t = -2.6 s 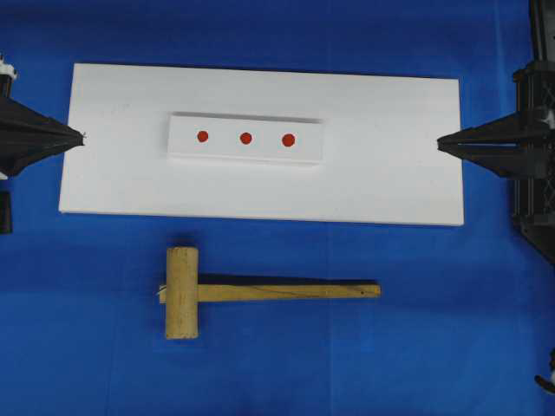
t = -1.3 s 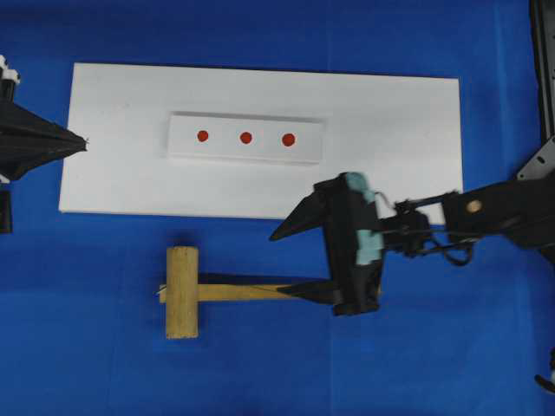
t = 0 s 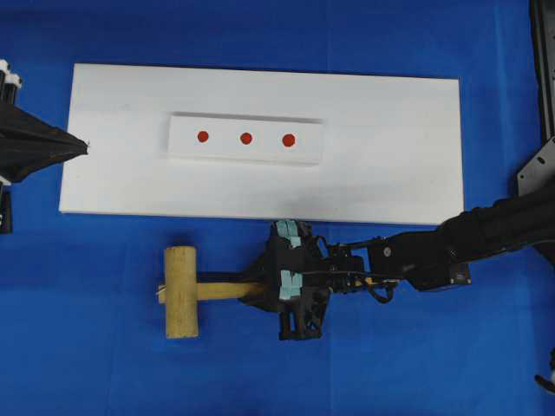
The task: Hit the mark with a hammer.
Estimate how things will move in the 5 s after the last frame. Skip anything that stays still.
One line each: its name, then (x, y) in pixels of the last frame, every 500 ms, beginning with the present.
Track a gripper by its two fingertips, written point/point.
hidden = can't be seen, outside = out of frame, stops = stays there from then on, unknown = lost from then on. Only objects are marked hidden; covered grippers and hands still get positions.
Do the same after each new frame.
wooden mallet: (269, 290) (271, 280) (274, 270) (271, 229) (267, 179) (263, 129) (266, 122) stops
robot's left gripper: (83, 140)/(82, 146) (82, 139)/(82, 145) (83, 140)/(82, 146) (83, 140)/(82, 146) (83, 139)/(82, 145) (83, 140)/(82, 146) (83, 140)/(82, 146) (90, 107)/(76, 179) (133, 98)/(130, 166) (183, 94)/(184, 161) (196, 101)/(198, 152)
robot's right gripper: (242, 297)/(243, 288) (238, 295)/(238, 285) (248, 282)/(247, 271) (241, 189)/(242, 178) (239, 160)/(240, 149) (231, 130)/(231, 119) (234, 116)/(234, 105) (234, 116)/(235, 106) stops

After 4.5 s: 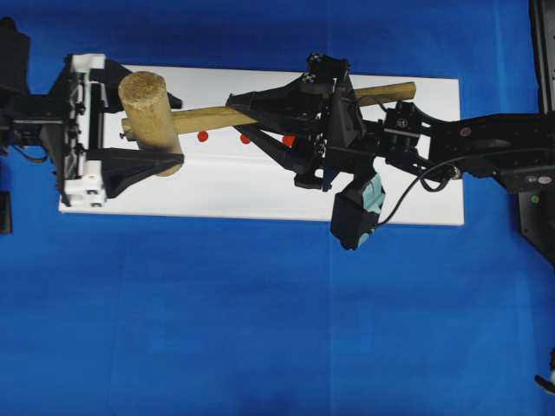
wooden mallet: (266, 118) (267, 121) (267, 124) (263, 127) (263, 131) (263, 138) (263, 143) (263, 144) (264, 141) (275, 145) (285, 131)
robot's left gripper: (183, 94)/(185, 161) (197, 101)/(198, 151) (198, 113)/(199, 145) (198, 115)/(199, 148) (197, 121)/(197, 158) (197, 126)/(197, 163) (197, 132)/(196, 169) (197, 130)/(196, 167) (194, 102)/(195, 169) (139, 102)/(140, 167) (59, 110)/(57, 175)
robot's right gripper: (234, 116)/(234, 106) (235, 120)/(235, 110) (237, 121)/(237, 110) (242, 145)/(239, 75) (253, 166)/(256, 89) (256, 169)/(261, 97) (258, 144)/(259, 139) (258, 145)/(259, 139) (259, 143)/(259, 137) (270, 147)/(270, 141) (284, 149)/(284, 143)

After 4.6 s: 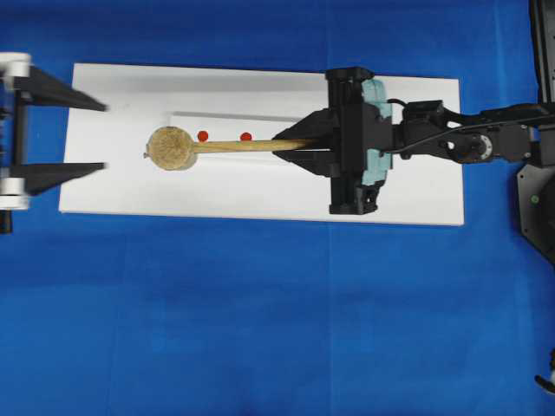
wooden mallet: (281, 146) (287, 126) (293, 110) (301, 112) (308, 115) (323, 114) (333, 124) (354, 128) (383, 124) (378, 149) (381, 132)
robot's left gripper: (110, 101)/(110, 168) (57, 110)/(55, 176) (58, 112)/(56, 176) stops
robot's right gripper: (276, 148)/(277, 142) (284, 149)/(284, 143) (287, 115)/(288, 110) (284, 141)/(285, 136) (284, 132)/(286, 127) (326, 115)/(328, 109) (328, 144)/(329, 139) (344, 131)/(346, 126) (376, 127)/(378, 121) (374, 160)/(376, 155) (377, 137)/(378, 133)

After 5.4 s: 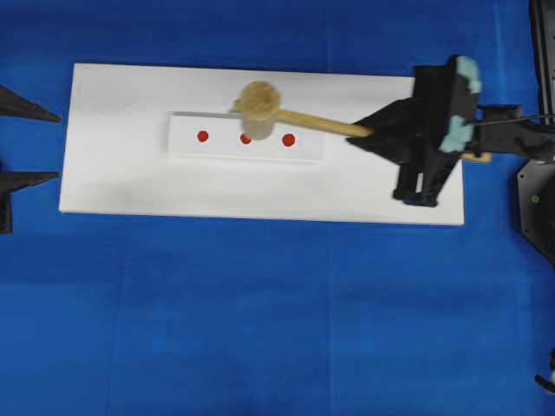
wooden mallet: (361, 131) (284, 143) (279, 145) (276, 147) (276, 148) (276, 150) (277, 150) (277, 152) (272, 155) (262, 159) (259, 160)
robot's left gripper: (60, 114)/(57, 178) (60, 115)/(57, 178) (70, 109)/(68, 174) (138, 106)/(139, 176) (203, 112)/(205, 179) (207, 124)/(209, 159) (208, 125)/(209, 160) (206, 127)/(207, 161) (198, 143)/(203, 170) (194, 162)/(202, 169) (193, 166)/(200, 171)
robot's right gripper: (352, 138)/(353, 133) (276, 147)/(277, 142) (268, 151)/(269, 146) (268, 151)/(269, 146) (268, 151)/(269, 146) (268, 154)/(269, 149) (268, 159)/(269, 154) (264, 186)/(271, 130) (262, 181)/(270, 116) (262, 180)/(269, 114) (262, 177)/(264, 129)

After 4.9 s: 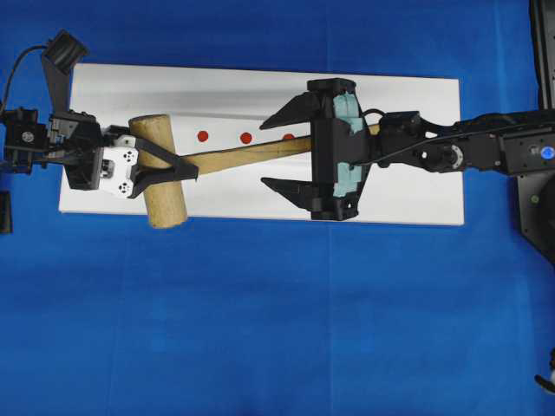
wooden mallet: (258, 159) (259, 165) (260, 171) (265, 174) (273, 180) (279, 205) (285, 230) (289, 255) (285, 277) (277, 293) (277, 296)
robot's left gripper: (193, 163)/(201, 168) (194, 176)/(201, 181) (190, 178)/(199, 183) (181, 176)/(200, 192) (144, 172)/(156, 185) (100, 171)/(109, 184) (102, 135)/(107, 173) (101, 113)/(104, 166) (100, 113)/(103, 165) (98, 111)/(103, 162) (96, 108)/(103, 159)
robot's right gripper: (262, 184)/(266, 121) (263, 167)/(263, 157) (262, 169)/(262, 160) (262, 172)/(262, 163) (279, 172)/(279, 164) (299, 171)/(299, 162) (293, 221)/(294, 213) (284, 271)/(285, 263) (282, 289)/(283, 281) (274, 303)/(275, 295) (276, 307)/(277, 299)

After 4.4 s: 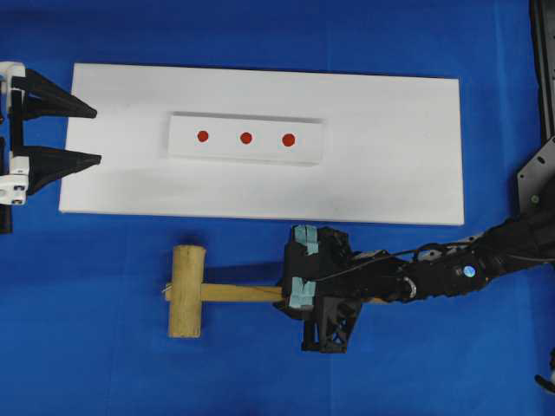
robot's left gripper: (98, 111)/(103, 162) (96, 108)/(103, 159) (95, 104)/(103, 154) (95, 104)/(102, 154) (88, 100)/(95, 151) (81, 101)/(87, 153) (69, 103)/(69, 163) (55, 109)/(54, 171) (56, 123)/(52, 182) (56, 126)/(52, 186) (57, 128)/(51, 187)
robot's right gripper: (275, 301)/(276, 293) (276, 307)/(277, 299) (273, 316)/(277, 291) (263, 328)/(271, 273) (264, 302)/(270, 241) (278, 188)/(292, 131) (367, 165)/(376, 104) (445, 176)/(449, 120) (446, 185)/(451, 132) stops

